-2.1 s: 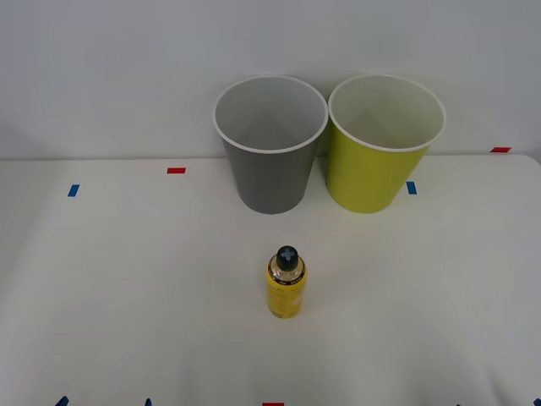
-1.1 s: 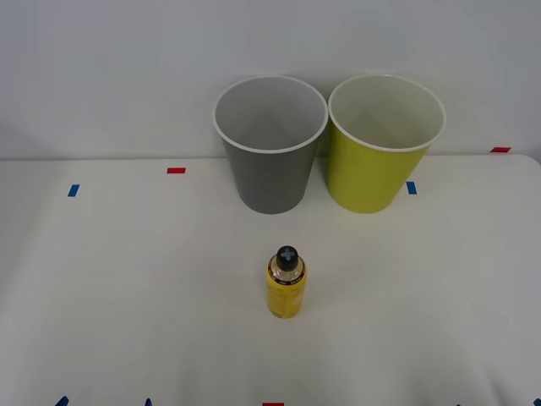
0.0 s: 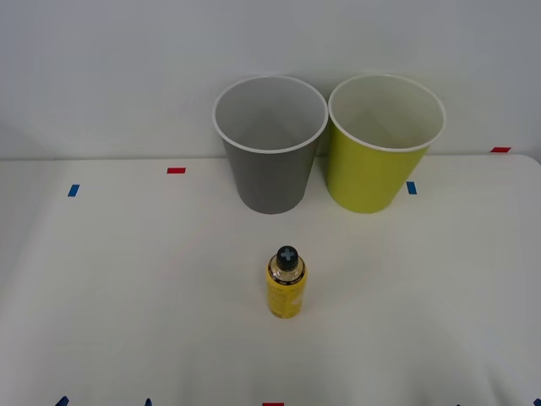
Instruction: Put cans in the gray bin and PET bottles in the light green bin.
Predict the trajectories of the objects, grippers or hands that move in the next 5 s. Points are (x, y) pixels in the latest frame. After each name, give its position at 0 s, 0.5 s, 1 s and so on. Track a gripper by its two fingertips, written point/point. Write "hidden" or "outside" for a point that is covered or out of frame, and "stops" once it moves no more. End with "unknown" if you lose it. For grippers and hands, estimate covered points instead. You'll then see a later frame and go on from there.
robot's left gripper: (145, 404)/(68, 401) (145, 404)/(68, 401) (137, 404)/(62, 391) (181, 378)/(121, 346) (221, 357)/(170, 316) (257, 335)/(210, 292) (283, 318)/(237, 276) (302, 301)/(255, 262) (316, 293)/(270, 254) (307, 282)/(283, 262) (297, 274)/(291, 268)

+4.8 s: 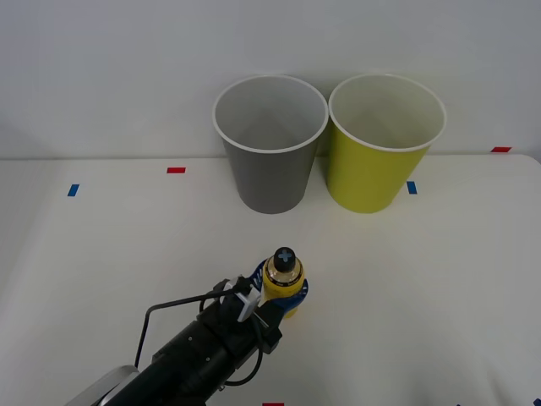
yellow PET bottle with black cap: (283, 284) (282, 279) (264, 249) (239, 181) (214, 113) (265, 52) (351, 21) (403, 29) (416, 32) (421, 32) (421, 40)
robot's left gripper: (297, 274)/(290, 268) (296, 271)/(290, 266) (272, 241)/(266, 235) (231, 201)/(224, 195) (215, 96)/(206, 90) (271, 37)/(260, 32) outside (424, 8)/(414, 5) (437, 6)/(427, 2) (447, 7)/(437, 4) (447, 15)/(427, 7)

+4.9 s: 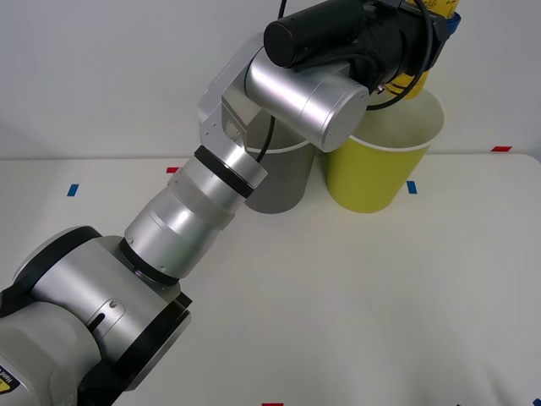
yellow PET bottle with black cap: (425, 32) (391, 89) (361, 138) (360, 139) (364, 138) (372, 139) (384, 142) (388, 144) (381, 142) (375, 145) (369, 148)
robot's left gripper: (443, 13)/(431, 9) (462, 19)/outside (406, 45)/(344, 16) (309, 120)/(252, 89) (235, 174)/(174, 146) (190, 207)/(126, 192) (167, 227)/(102, 215) (152, 293)/(86, 280) (137, 351)/(66, 336) (128, 396)/(54, 384) (130, 403)/(57, 391)

